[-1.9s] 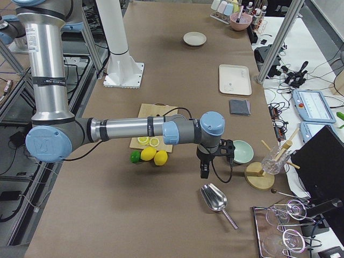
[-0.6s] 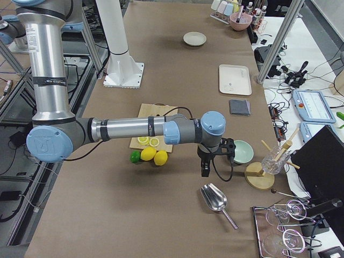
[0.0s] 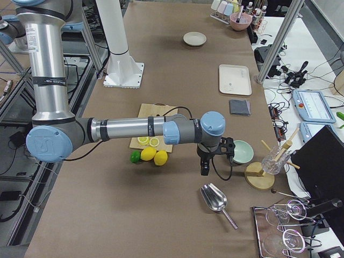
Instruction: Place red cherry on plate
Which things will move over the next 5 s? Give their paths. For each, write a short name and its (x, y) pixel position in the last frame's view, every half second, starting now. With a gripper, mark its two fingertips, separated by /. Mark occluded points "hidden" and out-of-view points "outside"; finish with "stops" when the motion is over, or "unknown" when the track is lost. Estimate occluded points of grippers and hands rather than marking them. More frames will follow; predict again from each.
round cream plate: (195, 39) (195, 39) (195, 39) (195, 39) (195, 39) (195, 39) (195, 39) (195, 38) (198, 39) (206, 49) (201, 58)
robot's left gripper: outside outside outside (203, 7)/(202, 11) (199, 24)/(198, 27) (197, 30)/(196, 33) (196, 31)/(195, 34) (195, 33)/(195, 33) (199, 30)/(199, 30) (205, 42)/(205, 42) (196, 58)/(196, 58)
robot's right gripper: (203, 155)/(203, 173) (204, 154)/(204, 172) (204, 153)/(205, 171) (205, 153)/(205, 171) (204, 153)/(205, 171) (205, 152)/(205, 170) (206, 151)/(206, 169) (206, 151)/(206, 169) (207, 150)/(207, 168) (209, 143)/(210, 161) (210, 139)/(210, 157)

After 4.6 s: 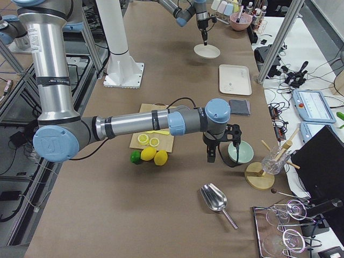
round cream plate: (207, 51) (200, 60) (192, 68) (187, 75) stops
pair of dark red cherries: hidden hidden hidden (155, 117) (155, 117) (155, 117) (155, 117) (155, 117) (155, 117) (159, 113) (164, 106)
robot's left gripper: (205, 46)/(205, 46) (194, 60)/(194, 60) (186, 66)/(186, 66) (188, 64)/(188, 65) (198, 50)/(199, 54) (208, 34)/(208, 39) (211, 29)/(210, 34) stops
robot's right gripper: (210, 142)/(210, 159) (210, 138)/(211, 156) (210, 123)/(210, 139) (201, 105)/(201, 120) (185, 96)/(185, 110) (171, 102)/(172, 114) (162, 105)/(164, 117) (161, 110)/(163, 122) (158, 112)/(160, 122) (158, 116)/(159, 119) (163, 110)/(163, 113)

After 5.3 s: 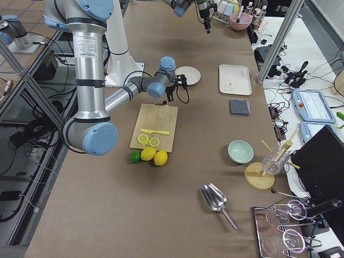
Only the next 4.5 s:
pair of dark red cherries: (167, 102) (174, 94) (180, 85) (187, 77) stops
robot's left gripper: (209, 28)/(208, 33) (208, 28)/(208, 33) (209, 26)/(208, 31) (207, 23)/(207, 28) (205, 13)/(205, 19) (202, 3)/(202, 8) outside/(198, 1) outside outside outside
robot's right gripper: (170, 99)/(170, 102) (186, 75)/(186, 77) (190, 72)/(190, 74) (189, 70)/(190, 75) (201, 74)/(202, 83) (214, 113)/(219, 125) (202, 147)/(206, 164) (191, 163)/(194, 181) stops

